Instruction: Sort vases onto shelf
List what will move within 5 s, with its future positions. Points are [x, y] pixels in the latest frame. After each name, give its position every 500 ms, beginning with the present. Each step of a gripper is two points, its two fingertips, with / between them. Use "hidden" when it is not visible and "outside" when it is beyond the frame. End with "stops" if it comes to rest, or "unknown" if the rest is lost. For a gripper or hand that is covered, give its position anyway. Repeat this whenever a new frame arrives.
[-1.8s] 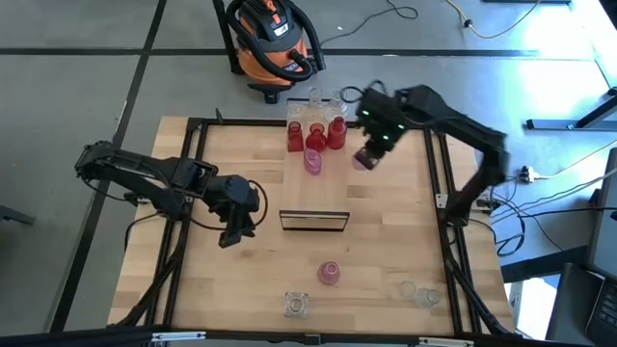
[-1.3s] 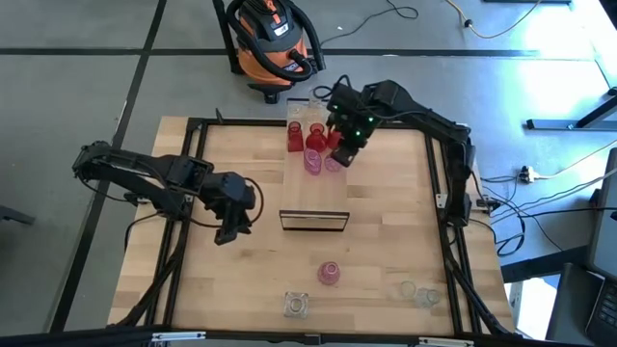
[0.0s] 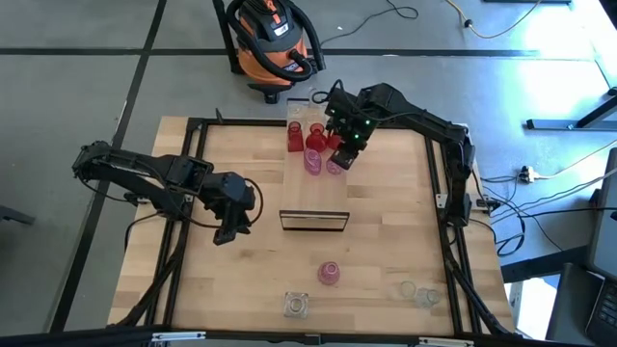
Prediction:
slim clear vase: [403, 289] [403, 289] [403, 289] [403, 289] [403, 289] [397, 283] [388, 273] [377, 257] [365, 218] [354, 186] [347, 188]
robot's left gripper: [251, 227]/[250, 233] [251, 227]/[250, 233] [251, 227]/[250, 233] [251, 227]/[250, 233] [255, 215]/[254, 220] stops
robot's right gripper: [343, 160]/[344, 158] [342, 157]/[345, 153] [340, 154]/[344, 148] [399, 203]/[405, 198] [410, 275]/[416, 271] [409, 288]/[416, 283] [406, 285]/[407, 284] [392, 248]/[392, 248] [396, 194]/[397, 194] [358, 177]/[358, 177] [355, 178]/[355, 178]

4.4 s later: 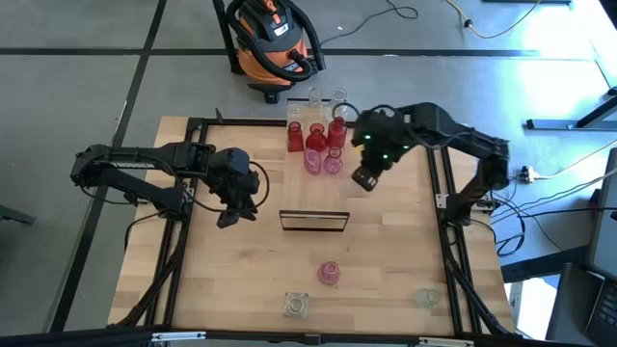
slim clear vase: [356, 186] [348, 188] [342, 188] [339, 188] [338, 187] [337, 187] [334, 187] [326, 184] [321, 183] stops
robot's right gripper: [362, 174]/[362, 174] [355, 178]/[355, 178] [348, 175]/[348, 175] [339, 173]/[342, 170] [360, 158]/[363, 155] [358, 188]/[361, 186] [338, 191]/[341, 188] [336, 183]/[339, 180] [329, 180]/[333, 178] [346, 183]/[349, 180] [406, 236]/[409, 233]

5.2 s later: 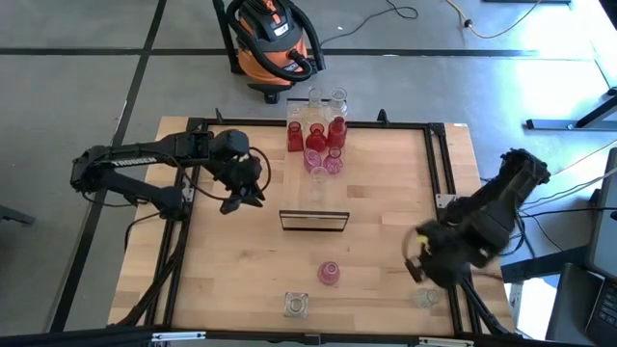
textured clear vase: [426, 298] [426, 298] [426, 298] [426, 298] [427, 298] [420, 296] [411, 293] [402, 290] [384, 247] [367, 204] [345, 190]
robot's right gripper: [422, 268]/[426, 265] [432, 295]/[440, 292] [430, 296]/[440, 293] [432, 295]/[440, 292] [437, 294]/[446, 290] [441, 293]/[450, 289] [429, 293]/[438, 290] [418, 284]/[419, 284] [401, 245]/[402, 245] [382, 186]/[382, 186] [347, 183]/[347, 183]

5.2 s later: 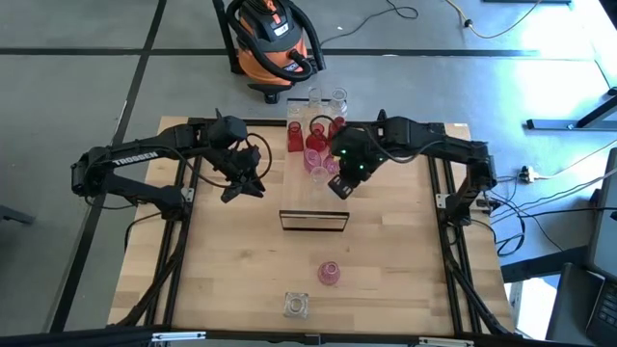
robot's left gripper: [265, 191]/[263, 196] [265, 191]/[263, 196] [265, 191]/[263, 196] [264, 195]/[262, 200] [265, 194]/[263, 199] [267, 192]/[265, 197] [289, 184]/[289, 189] [302, 176]/[302, 181] [306, 178]/[306, 184] [270, 200]/[269, 204] [262, 274]/[259, 280]
robot's right gripper: [343, 183]/[343, 183] [341, 186]/[341, 186] [338, 189]/[339, 189] [337, 186]/[339, 184] [336, 186]/[340, 182] [334, 183]/[339, 179] [347, 174]/[352, 170] [351, 170]/[356, 166] [351, 169]/[356, 165] [351, 168]/[356, 163] [385, 182]/[390, 176]

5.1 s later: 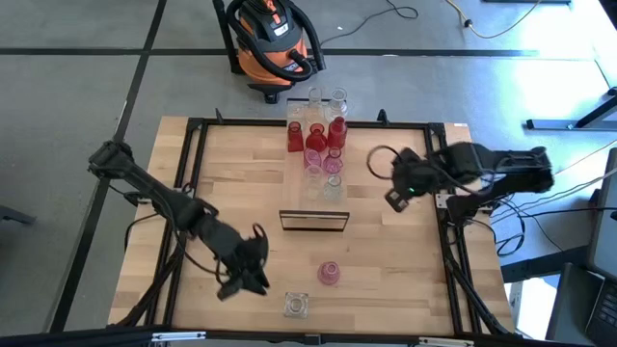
square clear vase: [296, 305] [296, 305] [296, 305] [296, 305] [298, 306] [301, 307] [304, 308] [290, 284] [271, 248] [268, 200] [281, 183]
robot's left gripper: [268, 285]/[265, 291] [278, 297]/[277, 302] [287, 290]/[288, 295] [288, 293]/[292, 296] [289, 296]/[293, 298] [296, 303]/[300, 305] [298, 303]/[299, 304] [282, 289]/[283, 289] [267, 247]/[268, 248] [253, 193]/[254, 193] [273, 181]/[273, 181]
robot's right gripper: [394, 185]/[399, 180] [396, 203]/[400, 199] [371, 254]/[373, 250] [364, 260]/[366, 256] [368, 268]/[369, 263] [375, 276]/[375, 270] [376, 278]/[377, 272] [376, 276]/[376, 271] [375, 273]/[376, 267] [374, 271]/[374, 265] [371, 267]/[372, 262]

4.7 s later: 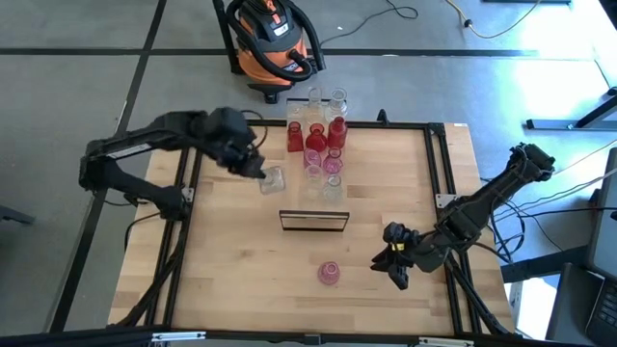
square clear vase: [272, 179] [287, 186] [290, 182] [281, 174] [284, 181] [285, 183] stops
robot's left gripper: [263, 178]/[263, 178] [280, 180]/[280, 180] [281, 176]/[282, 176] [274, 171]/[275, 171] [277, 174]/[278, 174] [278, 177]/[279, 177] [283, 176]/[284, 176] [285, 174]/[286, 174] [281, 175]/[283, 175] [284, 174]/[285, 174] [289, 173]/[290, 173]

